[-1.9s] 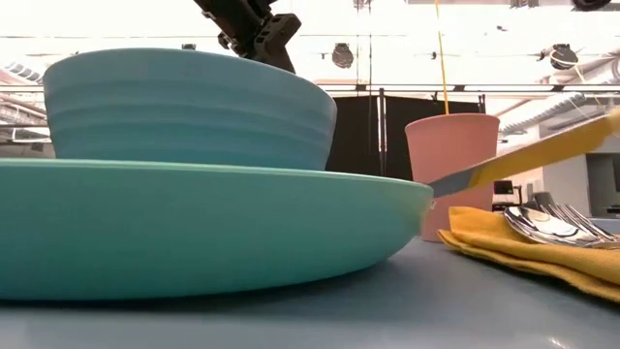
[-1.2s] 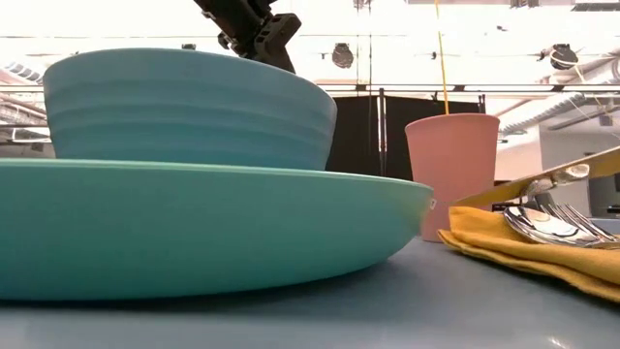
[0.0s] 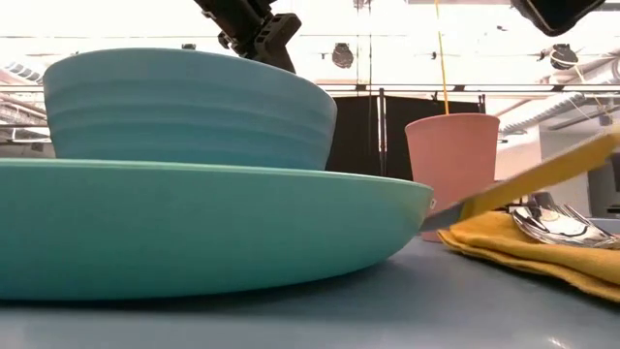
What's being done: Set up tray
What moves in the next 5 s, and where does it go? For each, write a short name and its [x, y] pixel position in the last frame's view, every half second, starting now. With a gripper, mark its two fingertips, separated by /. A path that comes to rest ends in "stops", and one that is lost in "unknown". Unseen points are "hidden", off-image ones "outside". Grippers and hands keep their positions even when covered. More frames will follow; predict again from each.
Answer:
knife with cream handle: [552, 173] [551, 156] [566, 194] [570, 211] [576, 229] [581, 239] [573, 237] [554, 237] [539, 246] [531, 248] [528, 251]
robot's left gripper: [293, 66]/[298, 67] [293, 66]/[298, 67] [293, 66]/[298, 67] [293, 66]/[298, 67] [293, 66]/[298, 67] [293, 66]/[298, 68] [293, 66]/[298, 68] [293, 66]/[298, 67] [293, 66]/[298, 67] [295, 66]/[299, 67] [315, 55]/[315, 53]
robot's right gripper: outside outside outside outside outside outside outside outside outside outside outside/[565, 14]

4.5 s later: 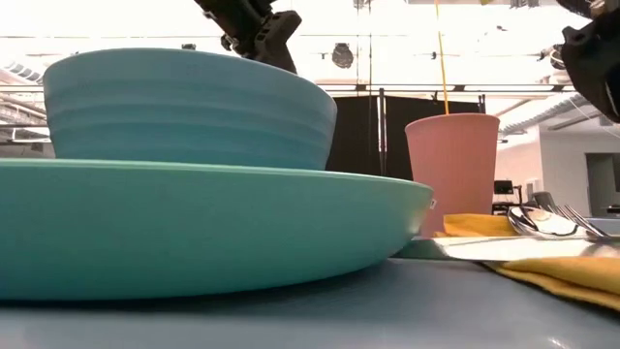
knife with cream handle: [531, 248] [528, 251] [525, 253] [523, 255] [523, 255] [523, 255] [523, 255] [519, 256] [512, 249] [504, 239] [506, 238]
green plate: [199, 229] [199, 229] [199, 229] [199, 229] [199, 229] [199, 229] [199, 229] [178, 223] [175, 215] [179, 207] [192, 210]
blue bowl: [190, 141] [190, 141] [190, 141] [190, 141] [190, 141] [190, 141] [190, 141] [165, 135] [174, 139] [194, 146] [203, 149]
blue-grey tray: [320, 286] [320, 286] [320, 286] [320, 286] [320, 286] [320, 286] [320, 286] [320, 286] [316, 279] [312, 269] [312, 269]
yellow napkin: [542, 258] [542, 258] [542, 258] [542, 258] [542, 258] [542, 258] [542, 258] [542, 258] [534, 248] [523, 236] [523, 236]
metal spoon: [569, 230] [569, 230] [569, 230] [569, 230] [569, 230] [569, 230] [569, 230] [569, 230] [557, 228] [542, 227] [542, 227]
metal fork: [591, 228] [591, 228] [591, 228] [591, 228] [591, 228] [591, 228] [591, 228] [591, 228] [577, 227] [560, 225] [560, 225]
robot's left gripper: [295, 66]/[299, 67] [315, 55]/[315, 53] [346, 41]/[340, 34] [430, 41]/[411, 24] [488, 84]/[473, 67] [575, 87]/[560, 50] [552, 174]/[544, 165] [499, 202]/[489, 200] [463, 223]/[452, 234] [457, 192]/[454, 212] [470, 170]/[470, 190]
robot's right gripper: outside outside/[565, 14] outside outside outside outside stops

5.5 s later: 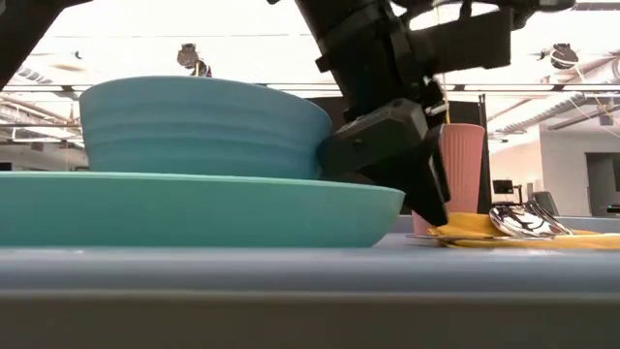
green plate: [190, 211] [191, 210] [192, 210] [184, 205] [179, 198] [183, 197] [194, 201] stops
blue bowl: [205, 153] [203, 152] [201, 151] [185, 146] [158, 133] [142, 125] stops
robot's left gripper: [448, 177]/[444, 196] [428, 195]/[422, 211] [443, 186]/[443, 201] [421, 197]/[418, 212] [428, 195]/[430, 208] [415, 194]/[409, 210] [478, 16]/outside [472, 5]/outside outside outside outside
robot's right gripper: outside outside outside outside outside outside [544, 64]/[533, 87] outside outside/[609, 209] [600, 202]/[594, 205] outside/[616, 235]

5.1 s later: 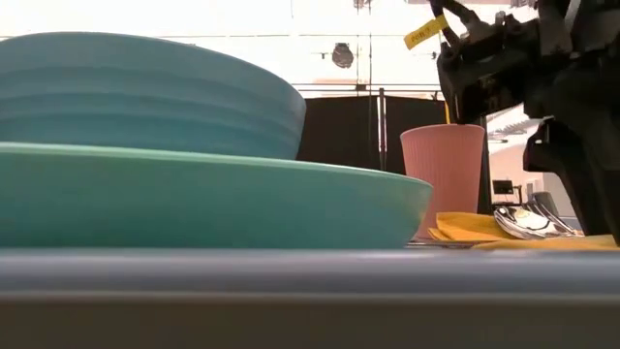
knife with cream handle: [504, 243] [523, 228] [548, 200] [585, 186] [571, 229] [555, 200] [524, 215] [530, 223] [534, 233] [536, 235] [538, 237]
robot's right gripper: outside/[615, 247] [608, 250]/[604, 252] [603, 175]/[602, 177] outside outside [607, 189]/[617, 191] [519, 210]/[529, 213] [534, 211]/[544, 214] [563, 235]/[574, 239] [550, 228]/[601, 246] [528, 174]/[578, 197]

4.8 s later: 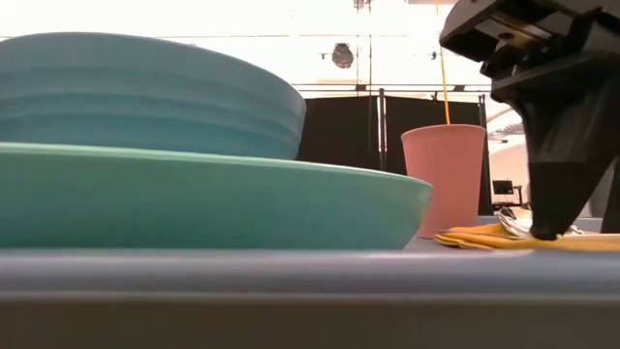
robot's left gripper: outside outside outside outside [172, 17]/outside [171, 36]/[167, 17] [172, 51]/[170, 34] [176, 63]/[174, 50] [158, 72]/[155, 58] [158, 85]/[151, 72] [162, 85]/[155, 73]
robot's right gripper: [547, 221]/[607, 242] [489, 103]/[525, 132] outside outside outside outside [505, 53]/[492, 65] [460, 77]/[453, 89] [456, 68]/[449, 80] [464, 63]/[453, 77] [469, 67]/[455, 82]

